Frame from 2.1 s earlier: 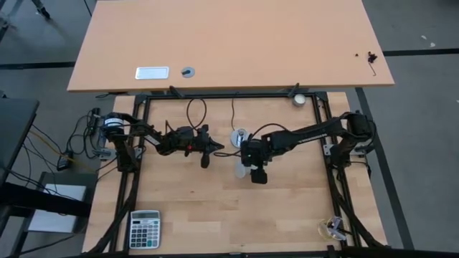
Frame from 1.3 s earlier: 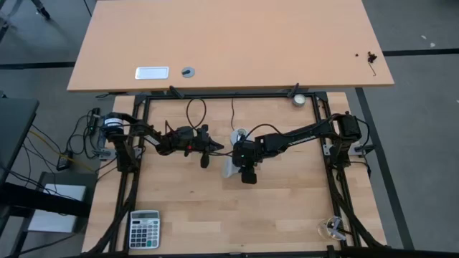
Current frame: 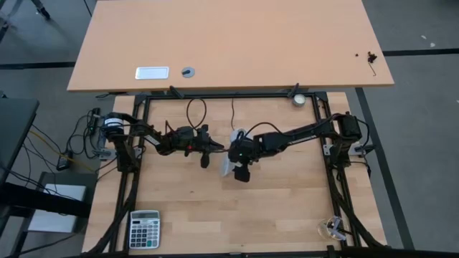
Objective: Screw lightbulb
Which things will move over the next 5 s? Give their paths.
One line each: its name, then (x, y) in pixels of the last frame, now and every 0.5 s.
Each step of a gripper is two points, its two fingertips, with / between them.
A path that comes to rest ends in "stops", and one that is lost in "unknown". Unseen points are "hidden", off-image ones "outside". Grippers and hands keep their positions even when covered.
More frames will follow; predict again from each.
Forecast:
white lightbulb: (231, 166) (231, 167) (229, 168) (226, 157) (227, 139) (230, 128) (237, 124) (242, 123) (246, 123) (242, 123) (239, 125)
robot's left gripper: (224, 147)/(224, 147) (224, 147)/(224, 147) (224, 147)/(224, 147) (223, 136)/(223, 136) (227, 134)/(227, 134) (230, 132)/(230, 132) (233, 130)/(233, 130) stops
robot's right gripper: (233, 172)/(235, 159) (232, 175)/(233, 163) (231, 177)/(231, 168) (229, 168)/(229, 161) (225, 137)/(226, 129) (230, 135)/(232, 128) (234, 131)/(235, 125) (240, 129)/(242, 123) (240, 130)/(242, 124) (235, 133)/(237, 127) (232, 135)/(234, 129)

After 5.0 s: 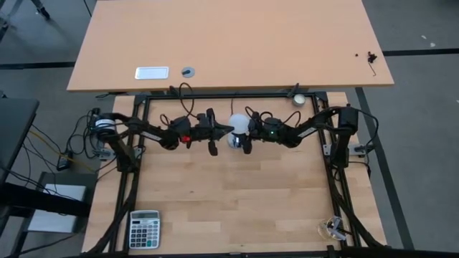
white lightbulb: (239, 125) (239, 125) (240, 126) (240, 127) (240, 127) (240, 127) (240, 127) (239, 127) (239, 127) (245, 126) (269, 127)
robot's left gripper: (234, 128)/(234, 128) (244, 121)/(244, 121) (242, 120)/(242, 120) (241, 120)/(241, 120) (242, 120)/(242, 120) (244, 123)/(244, 124) (244, 124)/(244, 124) (245, 124)/(245, 124) (245, 123)/(245, 123) (243, 120)/(243, 120) (241, 124)/(241, 124)
robot's right gripper: (232, 135)/(234, 129) (232, 136)/(234, 130) (232, 136)/(234, 130) (233, 137)/(236, 129) (238, 136)/(242, 127) (245, 139)/(246, 134) (251, 134)/(251, 134) (248, 129)/(248, 128) (245, 128)/(245, 127) (245, 126)/(245, 126) (254, 126)/(254, 125)

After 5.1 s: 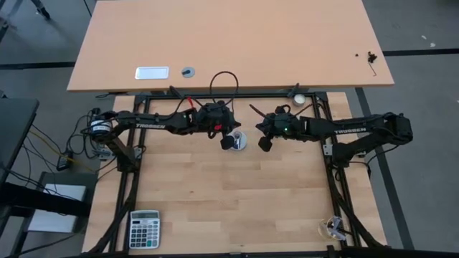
white lightbulb: (273, 127) (296, 122) (301, 122) (300, 122) (298, 120) (296, 118) (288, 117) (275, 122) (268, 123) (264, 123) (260, 122)
robot's left gripper: (240, 125)/(240, 125) (239, 130)/(239, 130) (237, 134)/(237, 134) stops
robot's right gripper: (257, 127)/(257, 126) (276, 121)/(280, 115) (303, 119)/(305, 115) (301, 129)/(302, 128) (295, 129)/(297, 126) (297, 124)/(303, 115) (287, 133)/(292, 125) (274, 128)/(280, 121) (270, 134)/(274, 127) (264, 130)/(268, 124) (260, 129)/(265, 122)

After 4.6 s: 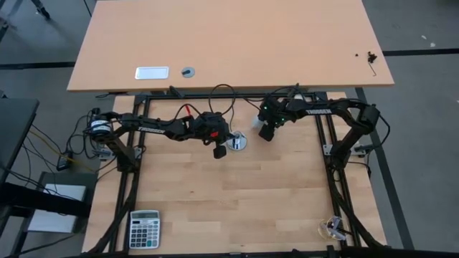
white lightbulb: (263, 123) (259, 122) (255, 122) (255, 122) (255, 120) (254, 117) (251, 109) (247, 105) (244, 113) (241, 122) (240, 124)
robot's left gripper: (234, 137)/(234, 137) (234, 137)/(234, 137) (237, 135)/(237, 135) (235, 124)/(235, 124) (233, 126)/(233, 126) (232, 127)/(232, 127) (233, 124)/(233, 124) (228, 125)/(228, 125) (228, 123)/(228, 123) (222, 128)/(222, 128) (221, 126)/(221, 126)
robot's right gripper: (263, 131)/(267, 124) (260, 130)/(264, 122) (259, 128)/(261, 124) (261, 113)/(261, 113) (259, 127)/(263, 120) (252, 125)/(257, 118) (249, 118)/(252, 113) (243, 114)/(246, 108) (232, 131)/(234, 125) (234, 131)/(236, 125) (230, 134)/(232, 128)

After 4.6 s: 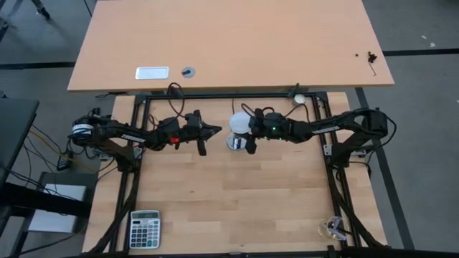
robot's left gripper: (221, 128)/(221, 128) (221, 126)/(221, 126) (229, 123)/(229, 123) (232, 122)/(232, 122) (232, 122)/(232, 122) (232, 122)/(232, 122) (233, 123)/(233, 123) (238, 123)/(238, 123) stops
robot's right gripper: (235, 132)/(236, 126) (230, 134)/(232, 128) (231, 132)/(233, 126) (230, 132)/(232, 126) (230, 132)/(232, 126) (227, 134)/(229, 128) (227, 135)/(229, 129) (227, 136)/(229, 130) (228, 138)/(231, 130) (237, 139)/(240, 131) (246, 129)/(248, 123)

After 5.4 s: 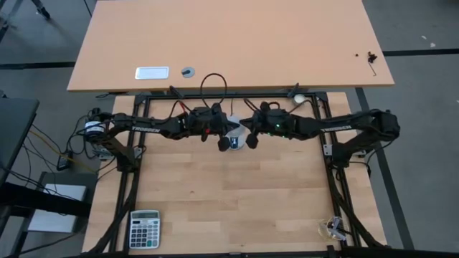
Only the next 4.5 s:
white lightbulb: (235, 127) (235, 126) (233, 136) (231, 141) (230, 142) (229, 143) (230, 142) (232, 141) (234, 143) (239, 155)
chrome lamp socket base: (235, 140) (235, 140) (222, 138) (213, 137) stops
robot's left gripper: (239, 126)/(239, 126) (238, 124)/(238, 124) (236, 132)/(236, 132) (230, 133)/(230, 133) (225, 142)/(225, 142) (222, 137)/(222, 137) (235, 140)/(235, 140) (228, 127)/(228, 127) (236, 137)/(236, 137) (238, 153)/(238, 153)
robot's right gripper: (240, 122)/(240, 121) (239, 122)/(239, 121) (241, 125)/(241, 125) (240, 129)/(240, 128) (242, 139)/(243, 134) (242, 135)/(243, 130) (242, 138)/(243, 134) (243, 139)/(243, 136) (243, 144)/(243, 144) (245, 156)/(245, 155)

